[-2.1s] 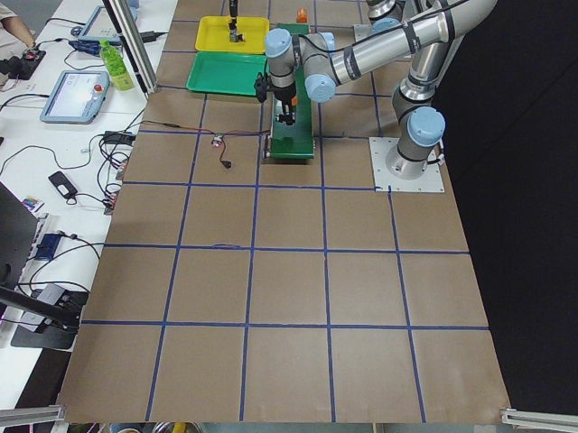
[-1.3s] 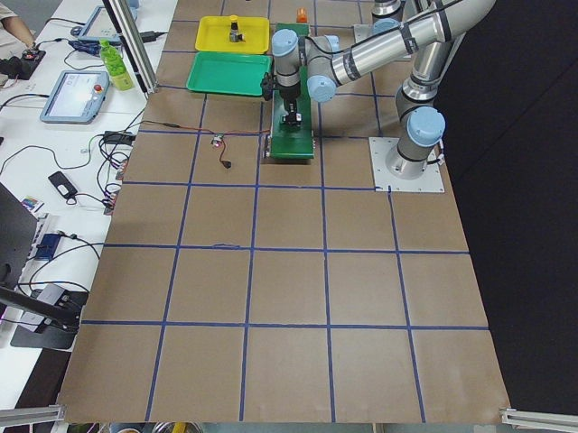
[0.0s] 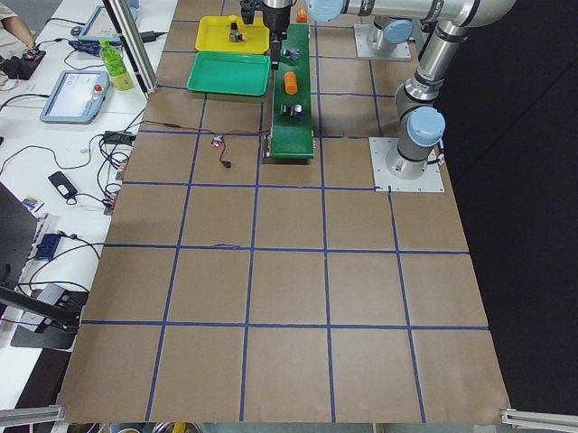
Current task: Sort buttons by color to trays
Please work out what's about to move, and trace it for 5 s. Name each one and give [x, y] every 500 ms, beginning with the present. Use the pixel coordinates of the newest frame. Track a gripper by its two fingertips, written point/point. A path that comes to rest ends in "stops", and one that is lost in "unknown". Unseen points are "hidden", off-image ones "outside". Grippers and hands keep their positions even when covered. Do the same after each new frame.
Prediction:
green push button with black body: [291, 110] [291, 107] [291, 104] [291, 101] [291, 97] [291, 94] [291, 91] [291, 88] [291, 85] [291, 81] [291, 78]
green push button with black body: [291, 54] [291, 52] [291, 49] [274, 45] [252, 41] [242, 47] [236, 56] [231, 64] stops
orange cylinder: [291, 83] [291, 80] [291, 77] [291, 74] [291, 71] [291, 68] [291, 65] [291, 63] [291, 60] [291, 57] [291, 54]
robot's right gripper: [285, 42]/[287, 32] [287, 50]/[289, 40] [287, 52]/[288, 45] [283, 47]/[283, 43] [254, 39]/[255, 36] [237, 50]/[238, 46] [236, 37]/[240, 28] outside [282, 0]/outside stops

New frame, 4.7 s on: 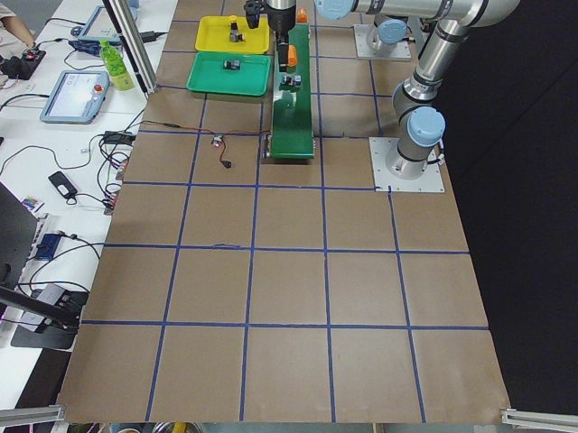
green push button with black body: [291, 80] [291, 77] [291, 73] [291, 70] [291, 66] [291, 63] [291, 60] [287, 55] [279, 49] [266, 45] [240, 52]
orange cylinder: [291, 56] [291, 53] [291, 50] [291, 46] [291, 42] [291, 40] hidden hidden hidden [291, 32] [291, 30]
robot's right gripper: outside [283, 4]/outside [284, 7]/outside [287, 18]/[288, 7] [285, 33]/[286, 21] [286, 50]/[286, 38] [292, 64]/[293, 51] [294, 67]/[295, 56] [291, 61]/[291, 56] [268, 52]/[269, 46] [242, 61]/[243, 55]

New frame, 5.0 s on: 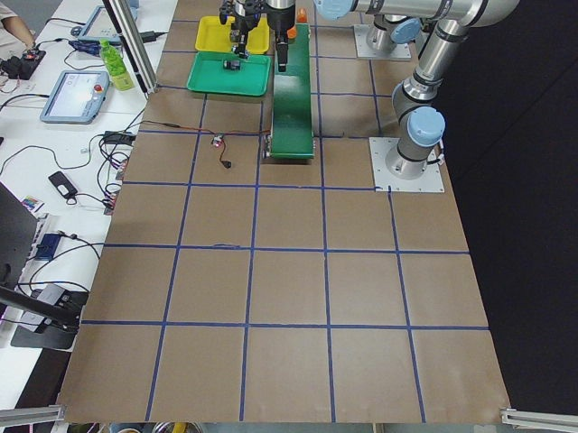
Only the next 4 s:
green push button with black body: [240, 51] [238, 61] [235, 71] stops
robot's right gripper: [243, 60]/[244, 54] [240, 60]/[242, 50] [267, 23]/[269, 10] [287, 10]/outside [284, 5]/outside [285, 2]/outside [286, 1]/outside stops

